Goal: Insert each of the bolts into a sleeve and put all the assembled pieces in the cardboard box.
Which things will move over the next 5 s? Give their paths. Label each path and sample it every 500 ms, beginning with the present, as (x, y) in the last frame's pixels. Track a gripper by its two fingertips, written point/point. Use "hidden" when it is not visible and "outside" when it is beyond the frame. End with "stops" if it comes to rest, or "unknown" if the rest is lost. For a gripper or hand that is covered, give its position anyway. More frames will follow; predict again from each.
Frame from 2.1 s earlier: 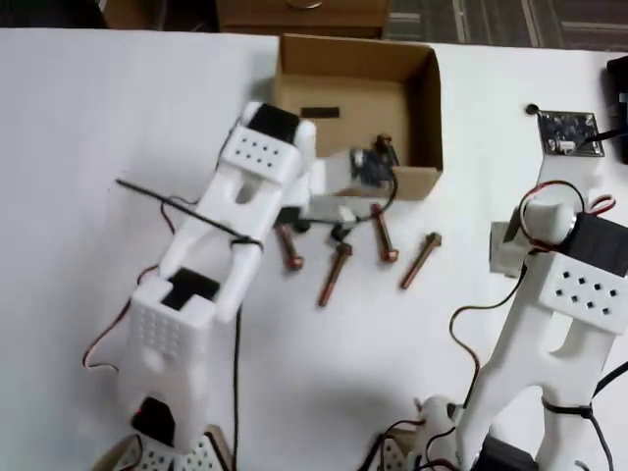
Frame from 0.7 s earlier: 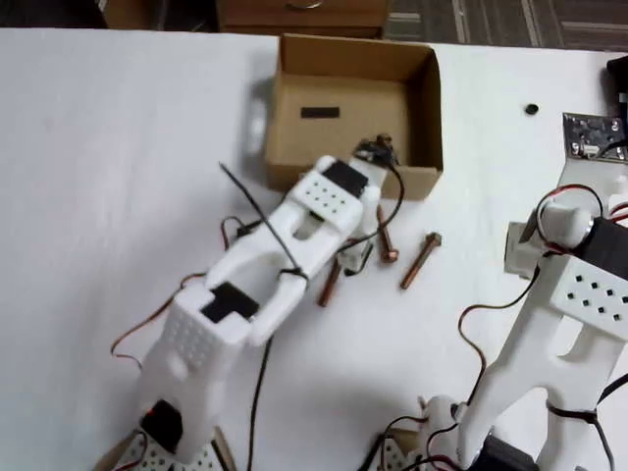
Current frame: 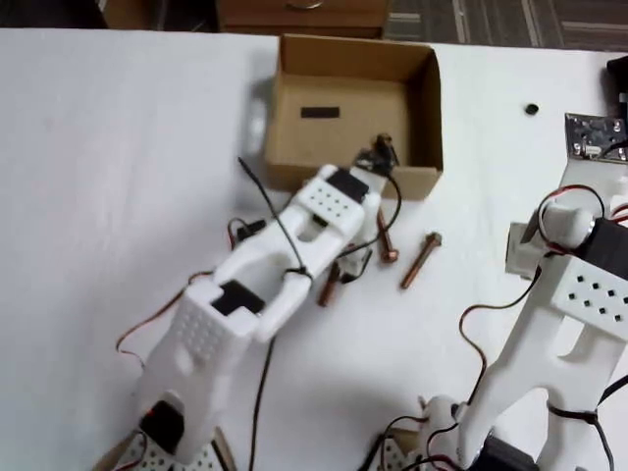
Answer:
copper bolt: (335, 275) (335, 275) (337, 273) (304, 173) (260, 126) (227, 184) (237, 192) (247, 188) (276, 197) (288, 201) (290, 200)
black sleeve: hidden hidden hidden hidden hidden (363, 224) (304, 268) (298, 263) (305, 263) (309, 262) (312, 259)
left gripper: (328, 269)/(345, 280) (328, 269)/(345, 279) (330, 267)/(346, 274) (297, 171)/(313, 176) (252, 127)/(268, 130) (219, 185)/(236, 187) (229, 192)/(246, 194) (239, 189)/(256, 188) (268, 198)/(285, 197) (280, 201)/(297, 201) (282, 200)/(299, 200)
right gripper: (525, 235)/(543, 240) (525, 235)/(543, 240) (525, 235)/(543, 240) (524, 235)/(541, 240) (476, 227)/(494, 229) (354, 230)/(373, 223) (294, 274)/(314, 264) (288, 268)/(308, 258) (292, 267)/(314, 257) (295, 267)/(317, 256) (299, 265)/(321, 253)

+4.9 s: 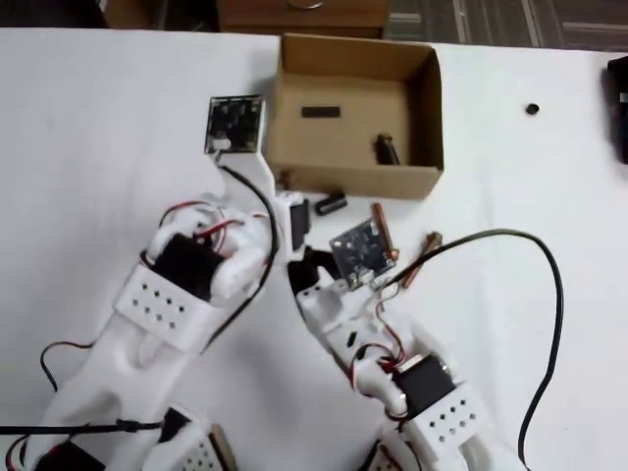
copper bolt: (289, 200) (293, 199) (295, 204) (296, 219) (323, 250) (335, 247) (355, 240) (372, 200) (360, 131) (365, 137) (366, 148)
black sleeve: (312, 259) (311, 261) (311, 261) (313, 260) (327, 256) (335, 249) (354, 242) (375, 218) hidden hidden hidden
left gripper: (282, 200)/(298, 200) (286, 199)/(302, 200) (287, 204)/(304, 205) (289, 218)/(305, 219) (309, 241)/(326, 243) (280, 204)/(379, 201) (219, 218)/(261, 217) (207, 262)/(224, 265) (210, 289)/(226, 293) stops
right gripper: (299, 265)/(321, 253) (297, 266)/(320, 254) (297, 268)/(320, 254) (301, 266)/(322, 250) (318, 261)/(337, 246) (322, 249)/(345, 236) (342, 240)/(366, 234) (359, 199)/(383, 197) (350, 134)/(370, 131) (356, 137)/(379, 134) (367, 132)/(395, 129)

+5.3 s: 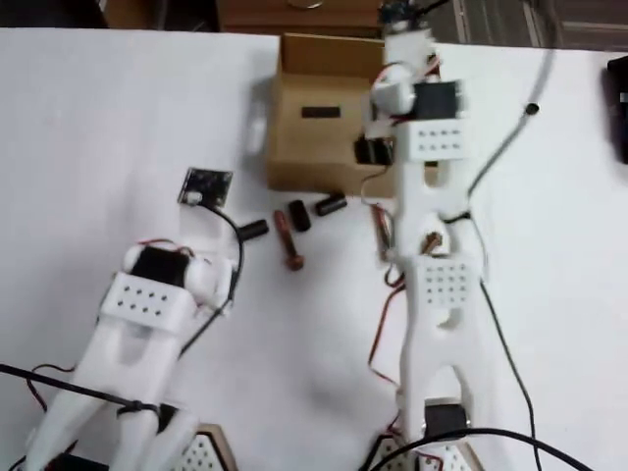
left gripper: (210, 289)/(226, 293) (168, 298)/(184, 297) (115, 308)/(132, 302) (121, 315)/(137, 309) (121, 315)/(137, 309) (121, 316)/(137, 310) (118, 311)/(134, 306) (139, 274)/(156, 270) (217, 237)/(237, 235) (266, 239)/(291, 235) (275, 245)/(297, 242)
right gripper: (373, 129)/(404, 126) (345, 165)/(372, 157) (283, 233)/(305, 217) (270, 224)/(300, 207) (286, 220)/(313, 207) (287, 220)/(311, 209) (288, 220)/(310, 211) (314, 194)/(332, 187) (380, 154)/(398, 151) (427, 148)/(446, 148) (427, 148)/(446, 148)

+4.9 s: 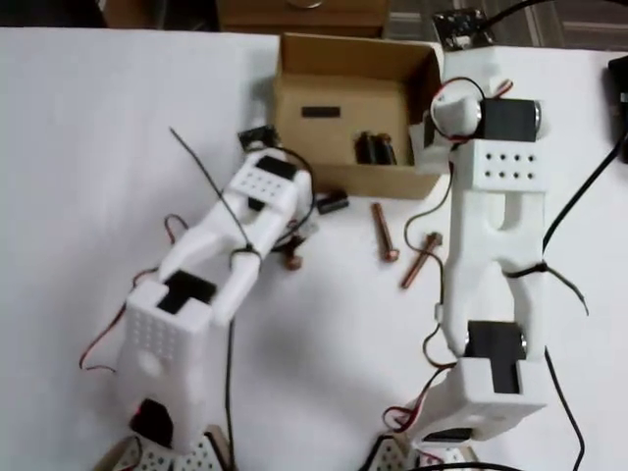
copper bolt: (286, 242) (286, 237) (252, 218) (227, 274) (226, 292) (226, 297) (226, 304) (226, 304) (226, 304) (227, 304) (233, 303)
left gripper: (274, 246)/(297, 242) (279, 240)/(297, 239) (243, 218)/(257, 233) (216, 279)/(219, 262) (214, 297)/(218, 281) (213, 301)/(216, 286) (204, 293)/(214, 276) (196, 251)/(233, 252) (182, 293)/(224, 276) (187, 308)/(223, 290) (201, 312)/(233, 295)
right gripper: (427, 148)/(446, 148) (427, 148)/(446, 148) (427, 148)/(446, 148) (417, 154)/(436, 152) (417, 154)/(436, 152) (417, 154)/(436, 152) (417, 154)/(436, 152) (417, 152)/(436, 150) (416, 143)/(435, 141) stops

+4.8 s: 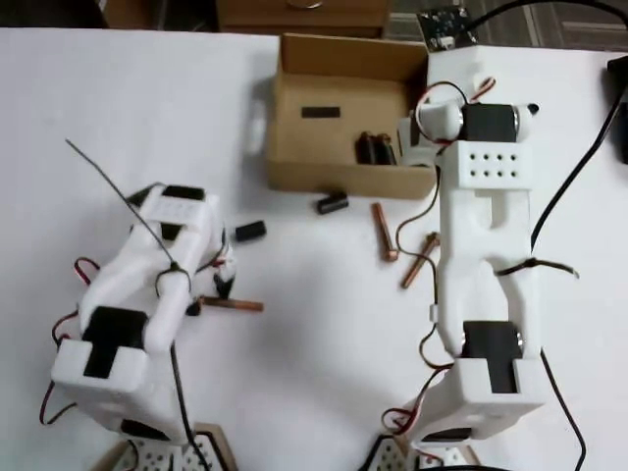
copper bolt: (228, 303) (241, 302) (243, 302) (243, 302) (241, 302) (237, 302) (232, 286) (221, 246) (211, 201) (237, 166) (263, 131)
left gripper: (193, 313)/(224, 296) (213, 310)/(247, 294) (219, 315)/(267, 289) (223, 319)/(282, 284) (226, 309)/(265, 289) (215, 308)/(241, 297) (205, 294)/(237, 279) (203, 246)/(226, 237) (201, 190)/(216, 187) (228, 158)/(243, 156) (255, 125)/(270, 126)
right gripper: (416, 138)/(435, 136) (416, 138)/(435, 136) (416, 135)/(435, 133) (416, 132)/(435, 130) (416, 132)/(435, 130) (415, 132)/(434, 130) (414, 133)/(433, 131) (414, 134)/(433, 132) (414, 134)/(433, 132) (377, 150)/(398, 145) (341, 165)/(363, 157)

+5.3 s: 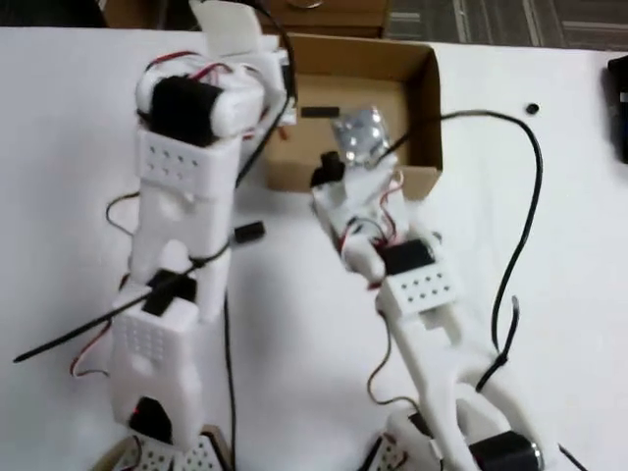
copper bolt: (279, 110) hidden hidden hidden (292, 145) (302, 151) (311, 158) (311, 158) (311, 158) (320, 168) hidden
black sleeve: (331, 166) (337, 175) (343, 185) (345, 198) (331, 226) (322, 231) (322, 234) (322, 234) (324, 232) (328, 234) hidden
left gripper: (271, 106)/(286, 107) (277, 115)/(293, 116) (283, 124)/(299, 125) (287, 135)/(304, 136) (285, 150)/(301, 151) (295, 156)/(311, 157) (303, 162)/(320, 164) (303, 162)/(320, 164) (303, 162)/(320, 164) (312, 172)/(329, 174) (319, 195)/(336, 198)
right gripper: (319, 174)/(341, 164) (325, 182)/(348, 173) (330, 191)/(354, 182) (332, 203)/(356, 195) (318, 231)/(342, 221) (310, 234)/(333, 223) (308, 235)/(332, 224) (308, 235)/(332, 224) (310, 233)/(334, 222) (313, 234)/(338, 219) (321, 233)/(345, 214)

